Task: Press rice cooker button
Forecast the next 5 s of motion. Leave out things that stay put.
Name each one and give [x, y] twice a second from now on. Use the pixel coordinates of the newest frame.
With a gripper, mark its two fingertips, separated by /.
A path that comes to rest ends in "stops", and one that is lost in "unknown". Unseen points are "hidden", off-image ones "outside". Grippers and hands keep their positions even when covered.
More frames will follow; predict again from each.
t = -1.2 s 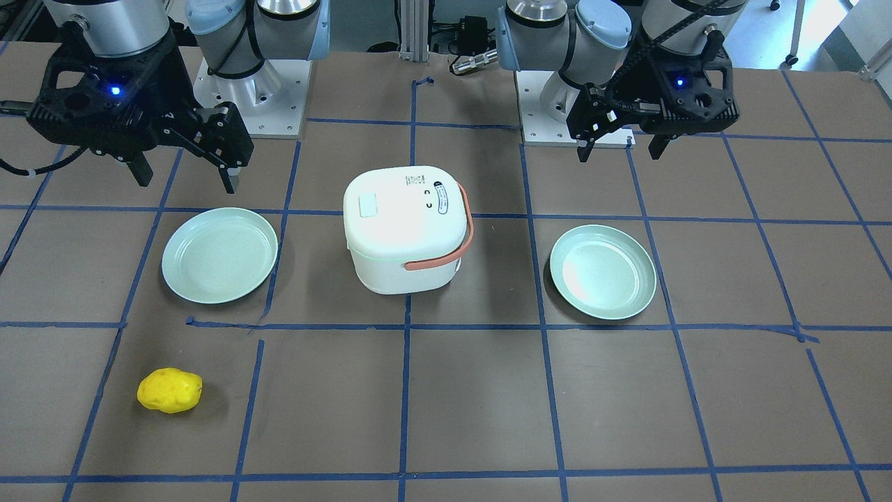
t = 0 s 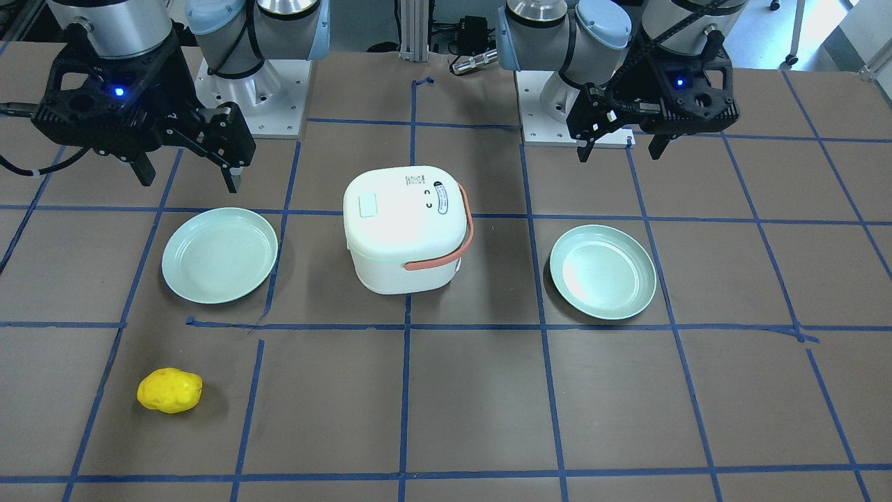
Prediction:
robot's right gripper: [232, 187]/[153, 180] [236, 186]/[158, 179] [259, 189]/[234, 188] [320, 186]/[319, 186] [352, 197]/[352, 197] [367, 198]/[366, 198] [368, 201]/[367, 201] [368, 205]/[367, 205] [369, 192]/[333, 193] [315, 187]/[242, 182] [245, 193]/[164, 190]

